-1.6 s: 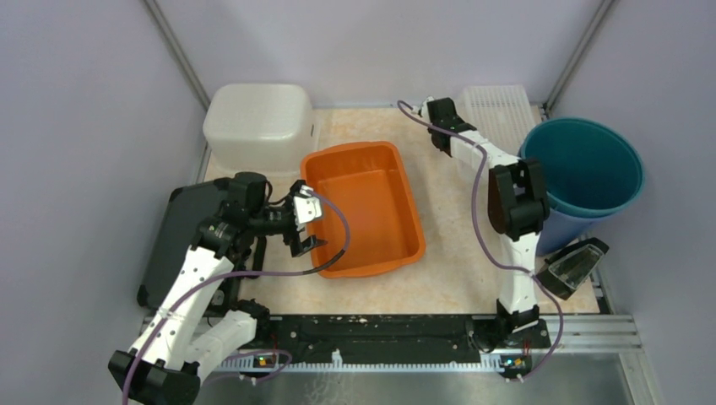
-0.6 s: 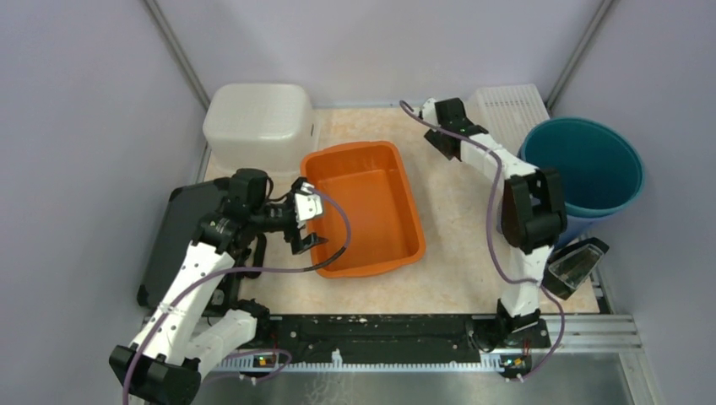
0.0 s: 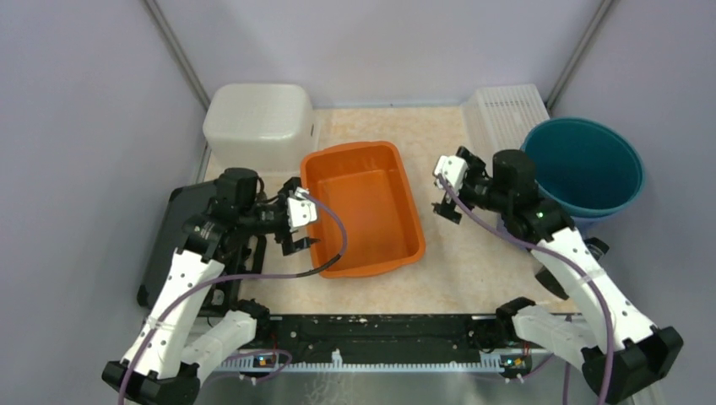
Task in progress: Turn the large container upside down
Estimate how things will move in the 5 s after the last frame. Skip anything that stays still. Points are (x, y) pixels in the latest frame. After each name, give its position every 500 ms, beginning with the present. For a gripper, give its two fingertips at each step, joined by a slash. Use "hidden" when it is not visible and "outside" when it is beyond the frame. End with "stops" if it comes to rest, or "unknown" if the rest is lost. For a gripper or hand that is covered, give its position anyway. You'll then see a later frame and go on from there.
robot's right gripper: (433, 201)/(448, 165) (433, 252)/(432, 212) (417, 266)/(412, 229) (406, 278)/(397, 244) (388, 277)/(381, 257) (386, 273)/(382, 255) (387, 275)/(382, 247) (386, 273)/(381, 246) (386, 272)/(381, 247) (385, 268)/(382, 256) (387, 269)/(385, 261)

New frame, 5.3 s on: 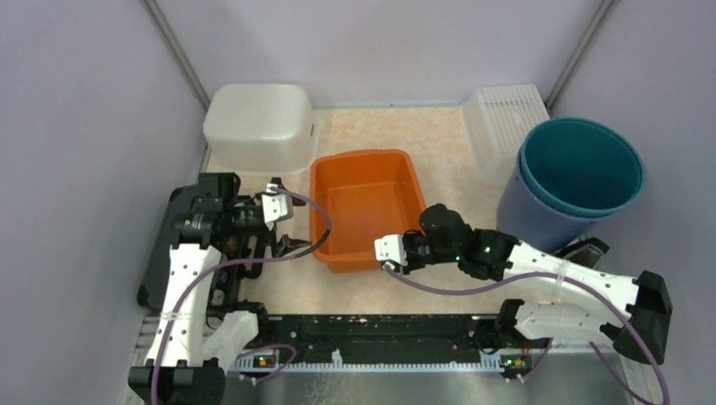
orange plastic tub: (368, 210) (371, 211) (367, 202) (368, 198) (372, 179) (383, 147) (388, 149) (366, 169) (368, 162) (370, 150) (371, 150)
robot's left gripper: (305, 205)/(311, 241) (306, 188)/(309, 230) (306, 185)/(308, 232) (307, 178)/(310, 224) (309, 167)/(314, 208) (305, 154)/(317, 187) (302, 149)/(316, 180) (299, 141)/(314, 174) (297, 138)/(313, 169) (288, 140)/(311, 160) (288, 150)/(312, 165)
robot's right gripper: (385, 257)/(384, 248) (387, 244)/(386, 234) (384, 219)/(385, 211) (383, 205)/(383, 199) (390, 180)/(391, 176) (405, 150)/(407, 148) (397, 150)/(398, 151) (384, 165)/(383, 167) (395, 144)/(394, 146) (404, 139)/(405, 142) (408, 142)/(411, 144)

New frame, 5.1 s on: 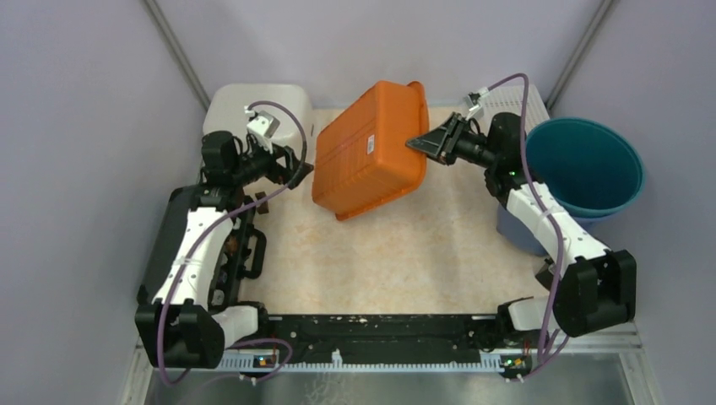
orange plastic tub: (371, 150) (374, 152) (374, 156) (375, 158) (373, 170) (369, 186) (365, 203) (364, 212) (366, 219) stops
robot's left gripper: (289, 151)/(312, 165) (294, 161)/(317, 171) (297, 163)/(318, 173) (298, 166)/(319, 177) (296, 167)/(317, 178) (290, 167)/(313, 179) (280, 163)/(306, 180) (267, 166)/(295, 181) (264, 175)/(292, 188) (283, 187)/(302, 212) (288, 201)/(299, 233)
robot's right gripper: (409, 143)/(411, 145) (415, 147)/(418, 149) (425, 157)/(428, 159) (430, 160)/(433, 161) (436, 164)/(439, 165) (430, 181)/(432, 182) (428, 189)/(430, 189) (429, 199)/(431, 199) stops

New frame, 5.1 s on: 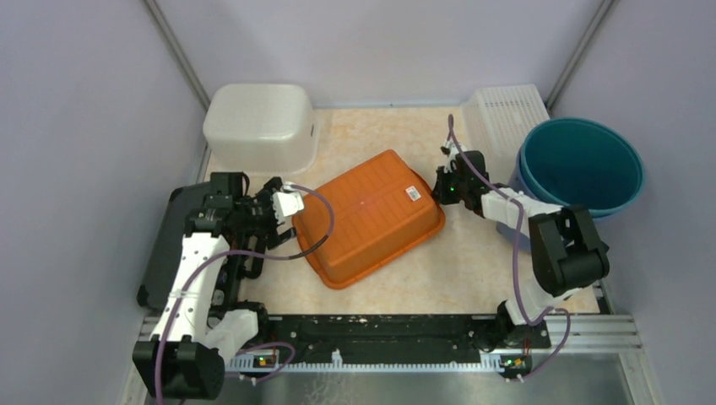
orange plastic tub: (368, 219) (370, 221) (372, 222) (373, 222) (376, 219) (379, 215) (379, 215) (379, 215) (381, 213) (387, 208) (387, 208)
robot's left gripper: (287, 202)/(297, 234) (283, 199)/(295, 230) (295, 199)/(307, 229) (292, 193)/(307, 221) (288, 192)/(307, 217) (289, 158)/(313, 180) (302, 177)/(319, 208) (306, 205)/(318, 235) (304, 189)/(320, 216) (306, 169)/(326, 195) (306, 187)/(322, 218)
robot's right gripper: (432, 194)/(433, 194) (434, 200)/(435, 199) (434, 200)/(435, 200) (434, 197)/(437, 197) (433, 172)/(454, 165) (421, 199)/(439, 172) (414, 235)/(419, 197) (414, 250)/(417, 214) (411, 246)/(415, 210) (409, 250)/(410, 214) (393, 254)/(391, 218)

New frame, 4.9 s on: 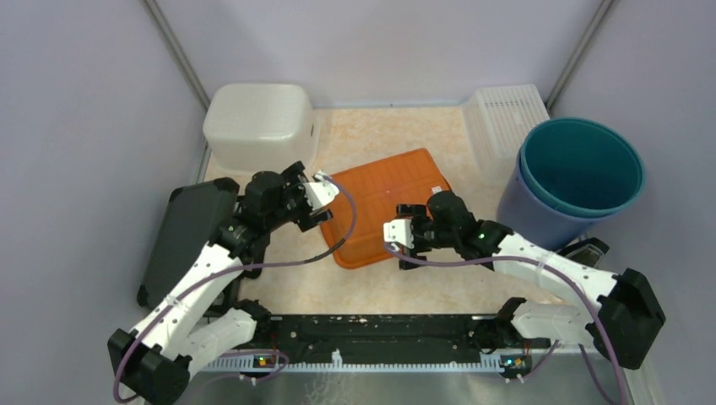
orange plastic tub: (387, 208) (389, 205) (394, 192) (399, 175) (402, 168) (400, 159) (396, 136) (395, 128) stops
robot's left gripper: (303, 176)/(322, 206) (309, 199)/(323, 231) (306, 202)/(321, 233) (308, 206)/(322, 238) (305, 205)/(320, 236) (303, 204)/(319, 235) (303, 206)/(319, 235) (303, 205)/(319, 235) (305, 206)/(320, 236) (306, 204)/(321, 235) (315, 208)/(327, 239)
robot's right gripper: (398, 254)/(396, 218) (385, 239)/(389, 206) (384, 218)/(393, 191) (389, 195)/(399, 168) (406, 192)/(415, 160) (418, 190)/(426, 161) (405, 164)/(416, 138) (407, 155)/(418, 128) (422, 155)/(428, 126) (422, 134)/(444, 104) (428, 170)/(452, 131)

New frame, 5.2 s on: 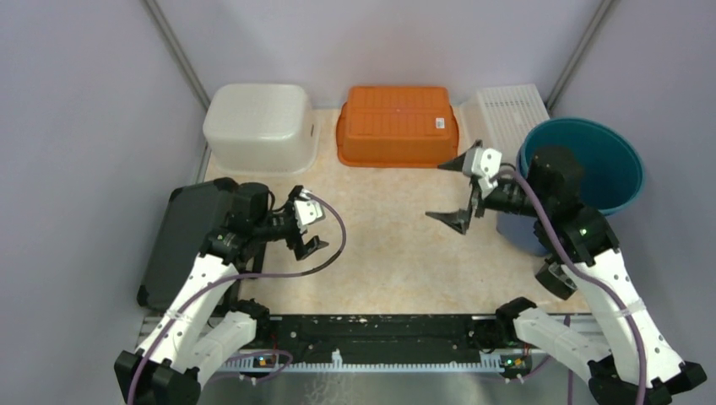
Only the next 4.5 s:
blue and teal bucket: (572, 185) (572, 185) (572, 185) (572, 185) (572, 185) (572, 185) (569, 185) (532, 183) (464, 183) (418, 186)
robot's left gripper: (317, 211)/(328, 243) (317, 219)/(326, 251) (314, 217)/(324, 248) (310, 210)/(323, 241) (310, 209)/(323, 240) (310, 209)/(323, 240) (310, 209)/(323, 240) (309, 209)/(323, 239) (309, 208)/(323, 239) (308, 190)/(323, 222)
robot's right gripper: (426, 209)/(438, 166) (432, 234)/(438, 191) (462, 168)/(493, 130) (515, 163)/(562, 134) (503, 177)/(542, 153) (512, 179)/(548, 162) (507, 193)/(529, 180) (495, 192)/(497, 190) (438, 210)/(439, 207) (392, 230)/(391, 227)

